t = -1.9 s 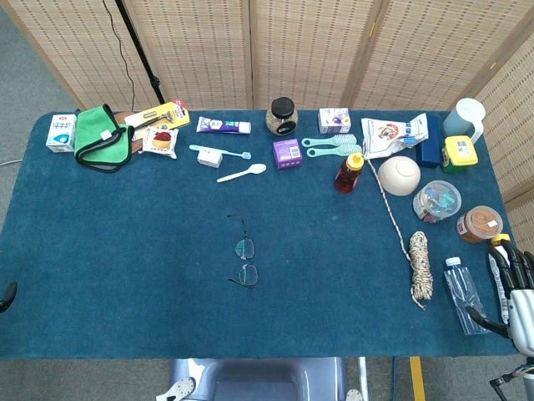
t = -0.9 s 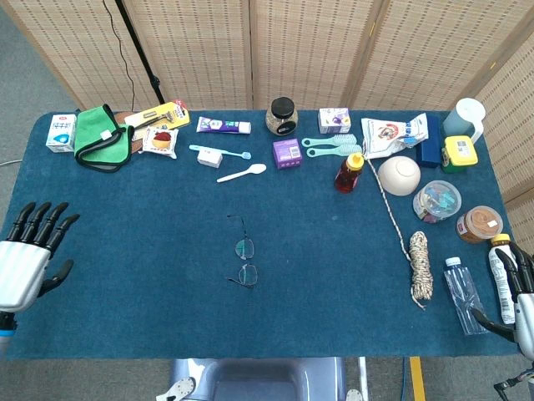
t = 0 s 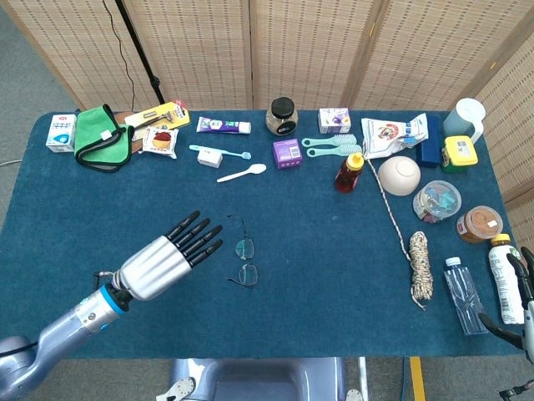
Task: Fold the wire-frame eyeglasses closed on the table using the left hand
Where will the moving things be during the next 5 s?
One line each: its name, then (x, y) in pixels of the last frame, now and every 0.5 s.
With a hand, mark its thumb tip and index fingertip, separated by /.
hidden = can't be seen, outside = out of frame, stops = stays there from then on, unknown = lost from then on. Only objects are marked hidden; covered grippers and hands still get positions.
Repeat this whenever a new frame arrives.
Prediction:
wire-frame eyeglasses: (244, 255) (244, 255) (244, 255) (244, 254) (241, 252) (232, 250) (221, 250) stops
left robot hand: (199, 266)/(222, 241) (228, 279)/(252, 263) (237, 283)/(264, 276) (235, 283)/(259, 277) (223, 278)/(242, 273) (193, 271)/(207, 264) (166, 269)/(180, 261) (174, 272)/(191, 259) (196, 275)/(217, 258) (214, 274)/(237, 257) (225, 273)/(247, 256)
right robot hand: (480, 314)/(508, 255) (487, 317)/(517, 257) (496, 320)/(529, 261) (504, 323)/(532, 264) (509, 325)/(532, 266) (507, 325)/(532, 267) (504, 326)/(532, 267) (507, 329)/(532, 270) (511, 332)/(532, 273) (515, 333)/(532, 274) (517, 333)/(532, 274)

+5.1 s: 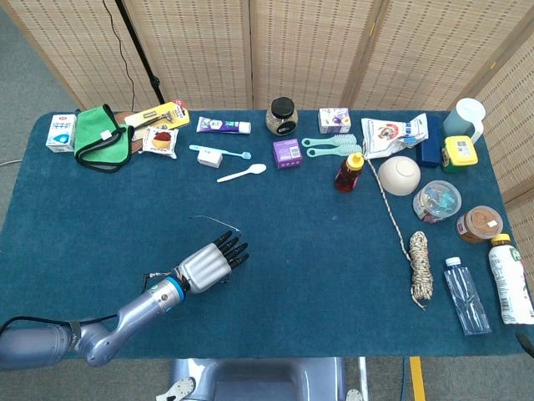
wire-frame eyeglasses: (217, 250) (210, 251) (201, 257) (199, 262) (192, 268) (193, 268) (195, 268) stops
left robot hand: (227, 272)/(249, 256) (221, 272)/(235, 259) (213, 274)/(226, 262) (207, 275)/(221, 264) (205, 276)/(218, 265) (203, 276)/(217, 264) (201, 275)/(222, 258) (191, 268)/(219, 244) (169, 244)/(195, 217) (165, 243)/(190, 216) (173, 261)/(198, 236)
right robot hand: (517, 333)/(532, 274) (514, 332)/(532, 273) (512, 332)/(532, 272) (511, 333)/(532, 273) (511, 333)/(532, 273) (510, 331)/(532, 272) stops

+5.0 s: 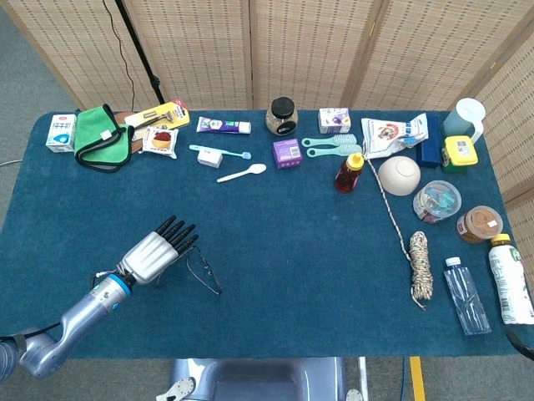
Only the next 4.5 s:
wire-frame eyeglasses: (197, 269) (200, 271) (204, 272) (211, 269) (217, 266) stops
left robot hand: (173, 261)/(198, 236) (189, 271)/(214, 247) (200, 279)/(228, 256) (206, 282)/(237, 253) (208, 285)/(244, 246) (225, 300)/(248, 249) (228, 301)/(243, 246) (228, 305)/(244, 251) (227, 303)/(242, 250) (200, 293)/(217, 239)
right robot hand: (506, 331)/(532, 272) (512, 335)/(532, 276) (517, 337)/(532, 277) (519, 337)/(532, 277) (519, 337)/(532, 277) (515, 336)/(532, 277) (514, 335)/(532, 276) stops

